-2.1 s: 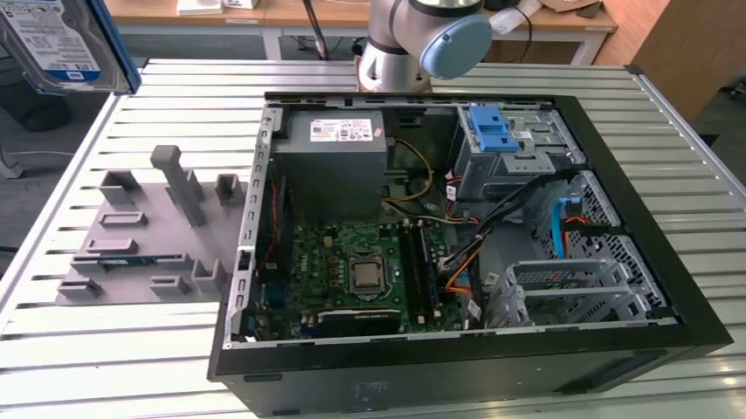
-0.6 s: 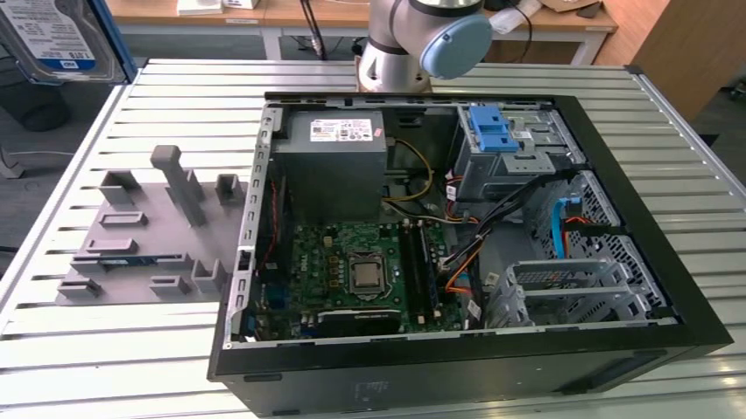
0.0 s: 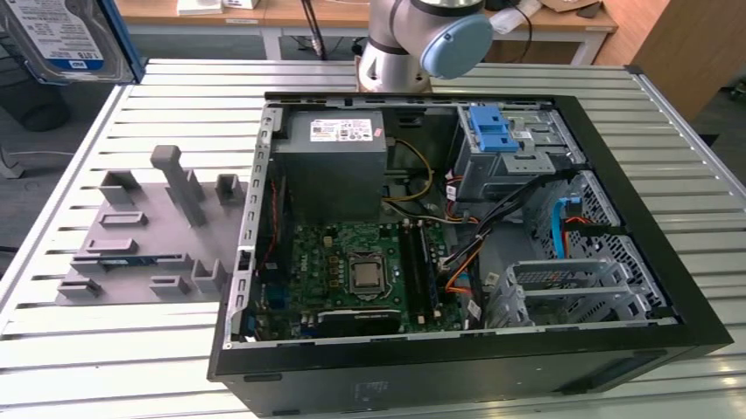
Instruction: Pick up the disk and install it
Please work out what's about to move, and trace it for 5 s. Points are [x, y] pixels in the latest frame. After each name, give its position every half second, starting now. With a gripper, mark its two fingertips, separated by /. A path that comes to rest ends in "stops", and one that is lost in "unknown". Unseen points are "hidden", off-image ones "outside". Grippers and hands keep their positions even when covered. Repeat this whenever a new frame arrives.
hard drive in blue caddy: [59, 7] [64, 7] [69, 7] [72, 8] [75, 8] [78, 8] [81, 8] [84, 8] [86, 8] stops

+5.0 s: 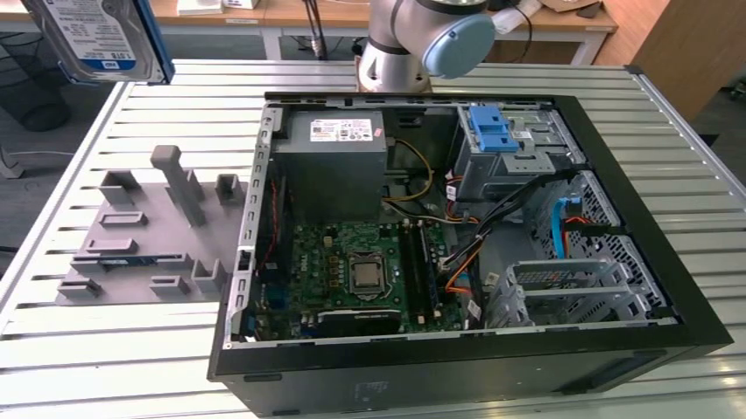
hard drive in blue caddy: [92, 8] [97, 8] [103, 8] [111, 8] [119, 8] [128, 8] [136, 9] [141, 12] [139, 17] stops

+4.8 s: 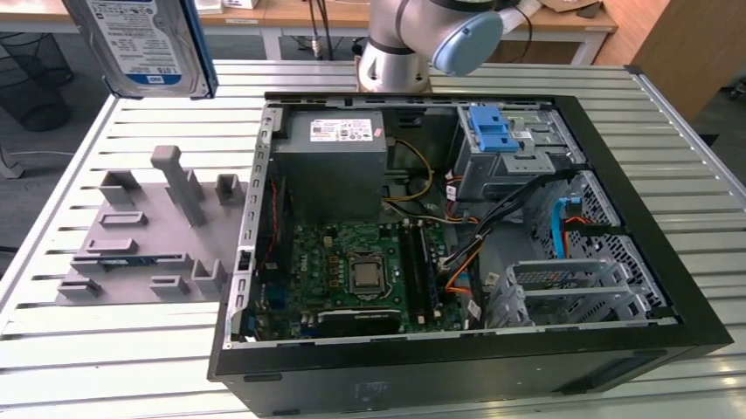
hard drive in blue caddy: [139, 22] [147, 22] [155, 22] [163, 22] [172, 22] [182, 22] [194, 22] [210, 22] [222, 23] [226, 26] [232, 29]
gripper: outside outside outside outside outside outside outside outside outside outside outside/[183, 3]

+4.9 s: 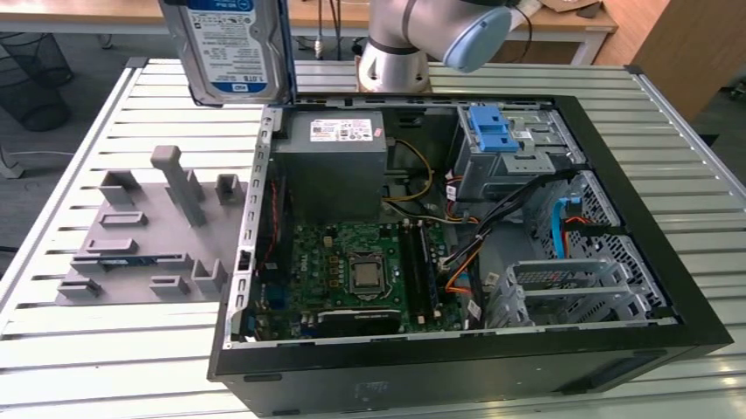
hard drive in blue caddy: [230, 29] [242, 30] [260, 30] [276, 30] [295, 31] [314, 31] [332, 31] [343, 31] [347, 36] [347, 39] [354, 41]
gripper: outside/[181, 3] outside/[195, 4] outside/[213, 5] outside/[233, 5] outside/[254, 6] outside/[274, 6] outside/[294, 7] outside/[306, 8] outside/[310, 13] stops

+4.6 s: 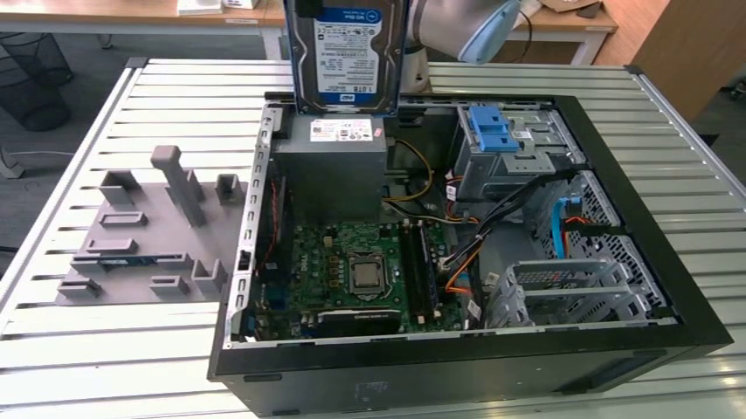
hard drive in blue caddy: [347, 40] [356, 41] [364, 43] [372, 45] [379, 47] [379, 47] [380, 47] [380, 48] [381, 49] stops
gripper: [312, 1]/[310, 16] [312, 2]/[310, 17] [317, 8]/[316, 23] [342, 9]/[341, 24] [343, 9]/[343, 24] [344, 9]/[344, 24] [345, 9]/[344, 24] [345, 9]/[345, 24] [345, 9]/[345, 24] [345, 11]/[345, 26] [345, 16]/[345, 31]

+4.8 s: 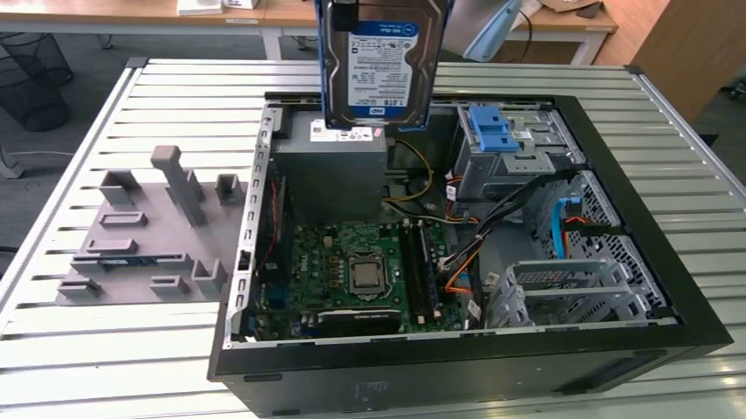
hard drive in blue caddy: [381, 51] [383, 59] [385, 67] [387, 74] [389, 80] [401, 81] [406, 81] [406, 81] [407, 85] [408, 88] [413, 102]
gripper: [345, 14]/[345, 29] [346, 20]/[345, 36] [346, 29]/[346, 46] [347, 37]/[347, 55] [348, 42]/[348, 60] [359, 43]/[360, 61] [364, 43]/[365, 61] [364, 43]/[365, 61] [364, 43]/[365, 62] [365, 49]/[366, 68] [367, 63]/[368, 84]

